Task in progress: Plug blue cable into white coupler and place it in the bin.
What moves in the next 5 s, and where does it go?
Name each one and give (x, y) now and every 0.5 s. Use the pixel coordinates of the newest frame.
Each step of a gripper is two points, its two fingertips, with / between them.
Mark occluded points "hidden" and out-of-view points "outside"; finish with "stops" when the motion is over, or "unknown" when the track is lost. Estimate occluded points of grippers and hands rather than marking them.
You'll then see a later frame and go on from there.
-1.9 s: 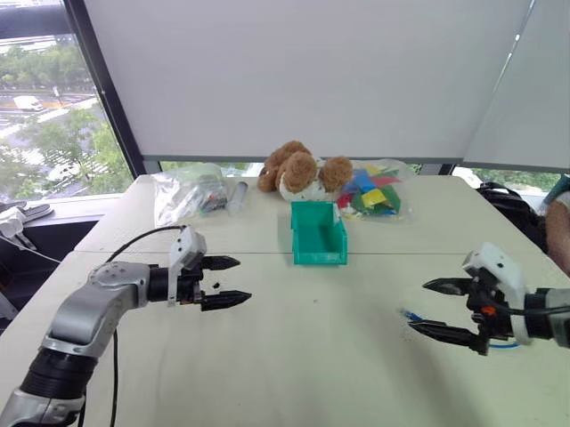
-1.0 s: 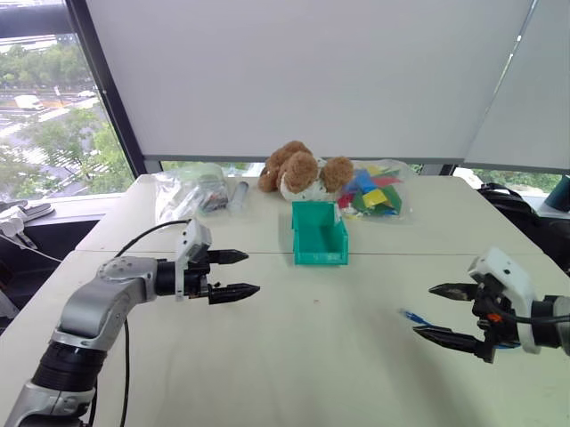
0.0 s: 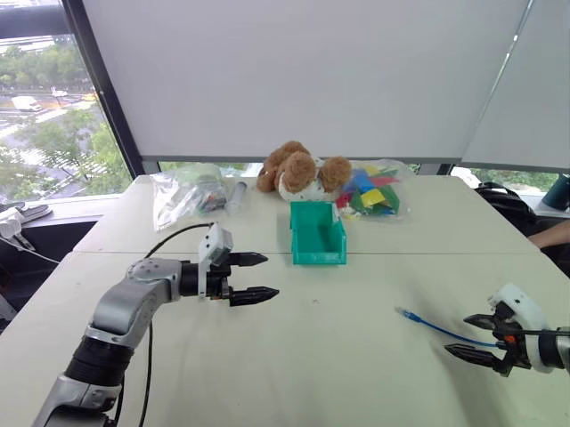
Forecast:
blue cable: (464, 335) (463, 336) (405, 330) (346, 325) (346, 323) (346, 323) (350, 294) (356, 271) (361, 268) (364, 261) (367, 245)
left gripper: (268, 259)/(280, 291) (268, 260)/(281, 293) (270, 262)/(281, 295) (273, 263)/(282, 298) (285, 296)/(287, 333) (291, 314)/(291, 333) (298, 296)/(299, 304) (304, 279)/(305, 287) (306, 276)/(307, 284) (299, 273)/(302, 287) (264, 260)/(272, 294)
right gripper: (463, 319)/(444, 346) (451, 327)/(445, 337) (391, 326)/(388, 333) (332, 324)/(330, 328) (345, 310)/(346, 344) (355, 307)/(353, 353) (353, 313)/(340, 344) (329, 296)/(319, 308) (305, 275)/(305, 278) (309, 271)/(309, 274) (306, 261)/(306, 265)

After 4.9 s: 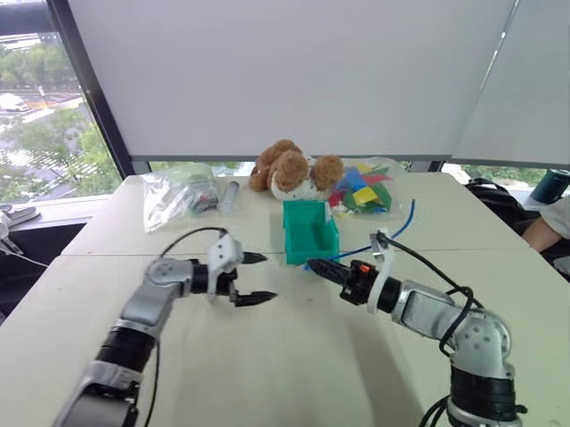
blue cable: (368, 246) (365, 244) (362, 241) (358, 241) (348, 245) (334, 253) (325, 254) (317, 255) (336, 217) (344, 188) (334, 192)
white coupler: hidden hidden (211, 286) (258, 300) (304, 315) (309, 316) (308, 316) (306, 317) (308, 283) (311, 246) (315, 242)
left gripper: (268, 258)/(277, 294) (245, 270)/(254, 294) (223, 282)/(231, 294) (268, 301)/(272, 310) (315, 318)/(316, 329) (319, 319)/(320, 330) (319, 319)/(320, 330) (316, 320)/(317, 331) (285, 289)/(291, 312) (257, 270)/(268, 299) (250, 271)/(264, 299)
right gripper: (307, 261)/(307, 264) (302, 263)/(302, 267) (298, 266)/(298, 270) (306, 278)/(305, 283) (312, 295)/(312, 302) (307, 304)/(307, 310) (303, 305)/(304, 311) (299, 306)/(301, 312) (307, 270)/(307, 276) (312, 233)/(312, 238) (310, 206)/(315, 212)

